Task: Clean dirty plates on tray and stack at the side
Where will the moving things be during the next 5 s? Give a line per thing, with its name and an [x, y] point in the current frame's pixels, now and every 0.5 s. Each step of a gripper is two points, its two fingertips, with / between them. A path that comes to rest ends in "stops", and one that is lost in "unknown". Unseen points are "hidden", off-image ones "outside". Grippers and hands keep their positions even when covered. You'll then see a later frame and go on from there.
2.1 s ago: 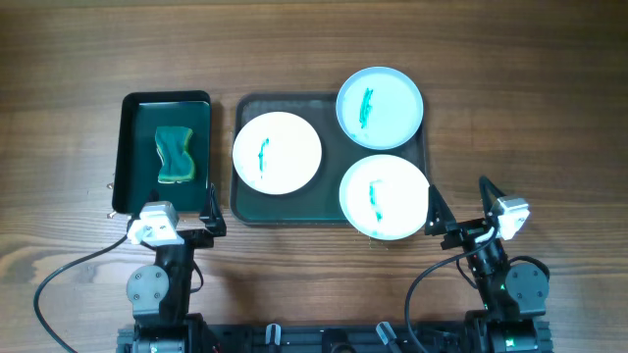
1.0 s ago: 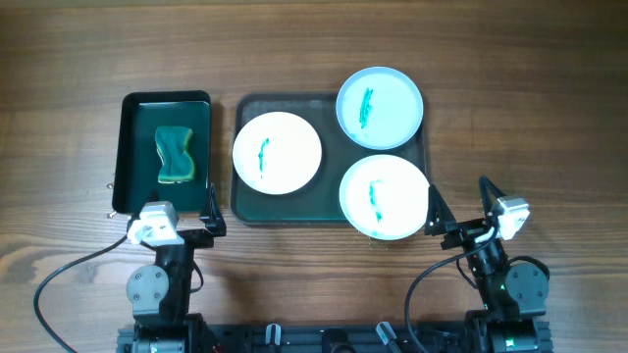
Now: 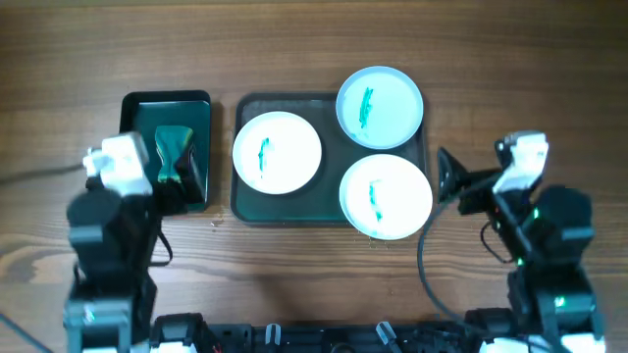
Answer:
green and yellow sponge: [175, 155] [175, 155] [175, 155] [175, 155] [175, 155] [175, 155] [185, 151] [234, 126] [266, 138] [281, 152] [275, 152]
robot's left gripper: [130, 156]/[188, 148] [178, 133]/[226, 122] [140, 149]/[190, 126] [134, 153]/[183, 129] [147, 151]/[186, 134] [167, 155]/[186, 149] [178, 158]/[178, 158] [218, 117]/[218, 116] [258, 145]/[259, 145] [299, 150]/[299, 150] [263, 147]/[263, 147]
robot's right gripper: [441, 151]/[496, 143] [410, 119]/[455, 119] [321, 122]/[339, 123] [317, 149]/[321, 149] stops

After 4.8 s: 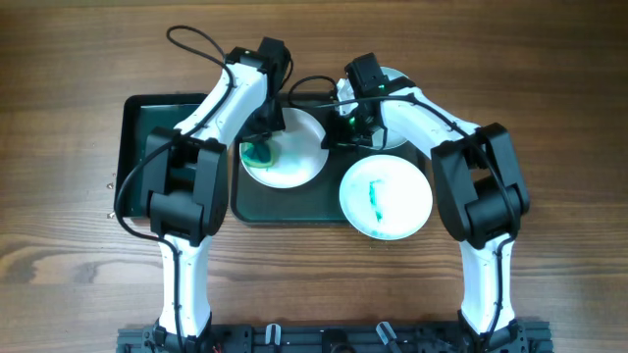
green and yellow sponge: [259, 145] [299, 162] [311, 141] [307, 152] [301, 148] [282, 160] [274, 147] [238, 126] stops
white plate: [284, 148] [285, 154] [289, 143] [284, 149] [282, 150] [280, 155] [280, 152] [299, 145] [319, 112] [297, 126] [286, 150]
robot's left gripper: [254, 141]/[254, 141] [306, 168]/[306, 168] [309, 137]/[309, 137] [277, 154]/[277, 154] [289, 140]/[289, 140] [280, 159]/[280, 159] [269, 145]/[269, 145] [233, 117]/[233, 117] stops
robot's right gripper: [323, 147]/[323, 147] [323, 148]/[323, 148] [327, 143]/[327, 143] [320, 150]/[320, 150] [321, 147]/[322, 148] [319, 150]/[319, 150] [320, 149]/[320, 149] [340, 139]/[340, 139] [354, 99]/[354, 98] [339, 115]/[340, 115] [318, 149]/[334, 151]

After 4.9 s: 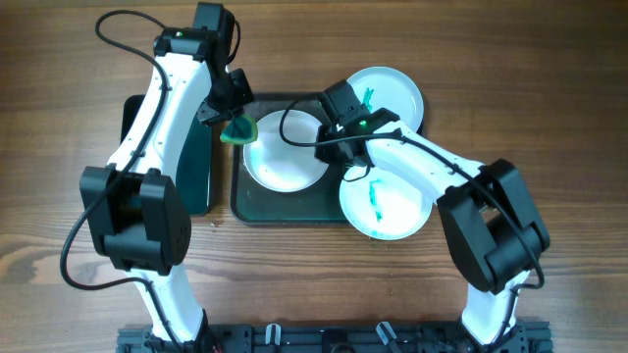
green and yellow sponge: [238, 124] [243, 122] [260, 130] [267, 137] [276, 134] [259, 122] [243, 101] [247, 100] [254, 106] [262, 111] [263, 112]
white plate: [286, 151] [286, 144] [287, 139] [289, 137] [289, 137] [288, 138] [302, 137] [355, 138] [418, 140] [480, 141] [491, 145]
robot's left gripper: [235, 115]/[235, 115] [236, 113]/[236, 113] [268, 127]/[268, 127] [298, 133]/[298, 133] [284, 126]/[284, 126] [258, 130]/[258, 130] [238, 82]/[238, 82] [238, 83]/[238, 83] [237, 87]/[237, 87] [262, 100]/[262, 100] [263, 100]/[263, 100]
robot's right gripper: [325, 152]/[332, 153] [322, 141]/[329, 141] [330, 145]/[330, 145] [330, 145]/[330, 145] [329, 144]/[330, 144] [329, 144]/[329, 144] [346, 131]/[346, 131] [353, 116]/[354, 116] [370, 129]/[371, 129] [532, 161]/[533, 161] [510, 170]/[521, 180]

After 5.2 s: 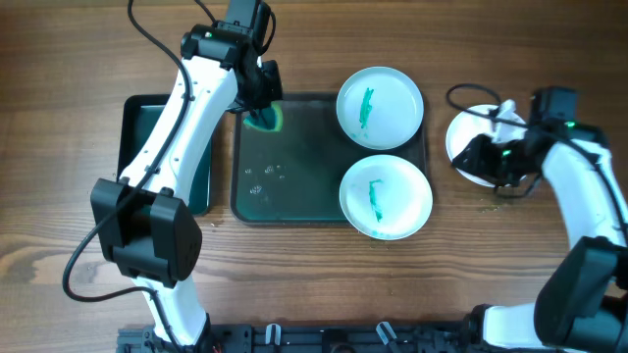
green and yellow sponge: [263, 112] [263, 112] [263, 112] [263, 112] [263, 112] [263, 112] [267, 121] [274, 135] [282, 147] [291, 149] [288, 156]
white plate: [386, 197] [387, 199] [387, 199] [374, 193] [342, 177] [310, 161] [297, 154] [295, 153] stops
robot's left gripper: [263, 100]/[263, 100] [263, 100]/[263, 100] [263, 100]/[263, 100] [263, 100]/[263, 100] [263, 100]/[263, 100] [263, 100]/[263, 100] [263, 100]/[263, 100] [263, 101]/[263, 101] [284, 149]/[284, 149] [311, 153]/[311, 153] [274, 153]/[274, 153]
robot's right gripper: [455, 164]/[467, 169] [416, 203]/[423, 205] [434, 197]/[444, 199] [426, 204]/[431, 205] [413, 186]/[414, 186] [341, 167]/[341, 167] [340, 137]/[352, 139] [336, 154]/[337, 154] [335, 155]/[336, 155] [335, 155]/[335, 155] [329, 158]/[329, 158]

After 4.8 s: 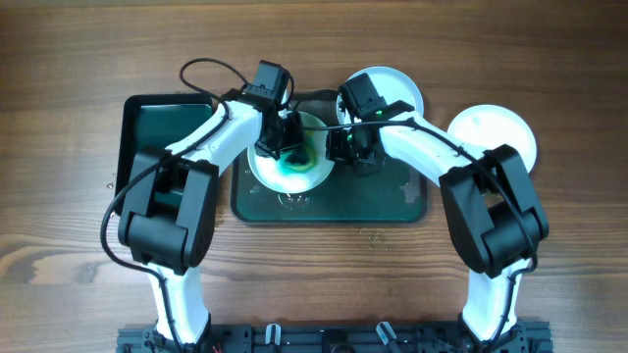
green and yellow sponge: [297, 150] [274, 164] [294, 152] [276, 168] [271, 150] [267, 132] [262, 122] [257, 119] [252, 115] stops
white plate: [291, 152] [289, 155] [289, 156] [289, 159] [289, 158] [289, 158] [296, 158] [306, 157] [317, 157] [395, 150] [494, 142]
robot's left gripper: [294, 148]/[294, 148] [258, 165]/[258, 165] [291, 147]/[291, 147] [280, 165]/[280, 165] [302, 144]/[303, 144] [261, 139]/[261, 139] [248, 103]/[248, 103] stops
robot's right gripper: [333, 156]/[333, 156] [329, 159]/[329, 159] [330, 159]/[330, 159] [331, 159]/[331, 159] [331, 158]/[331, 158] [330, 159]/[330, 159] [348, 147]/[348, 147] [369, 116]/[370, 116] [360, 125]/[360, 125] [457, 119]/[457, 119] [537, 164]/[540, 166]

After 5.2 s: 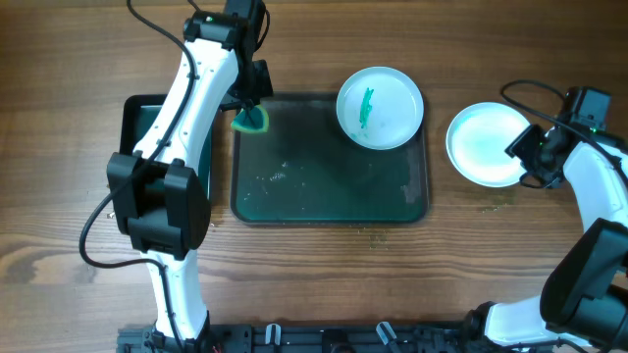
green and yellow sponge: [250, 114] [250, 114] [250, 114] [251, 114] [258, 117] [285, 134] [302, 155] [313, 152] [324, 150] [311, 147] [337, 162]
pale blue-white plate: [380, 108] [380, 108] [365, 131] [356, 162] [346, 158] [317, 153] stops
robot's left gripper: [248, 103]/[248, 103] [248, 103]/[248, 103] [248, 103]/[249, 103] [249, 103]/[249, 103] [252, 104]/[252, 104] [288, 132]/[289, 132] [309, 151]/[309, 151] [313, 146]/[314, 146] [325, 159]/[325, 159] [285, 142]/[285, 142] [347, 150]/[348, 150]
robot's right gripper: [516, 150]/[538, 169] [409, 115]/[426, 125] [407, 146]/[407, 146] [391, 145]/[404, 145] [390, 158]/[391, 158] [357, 159]/[358, 159] stops

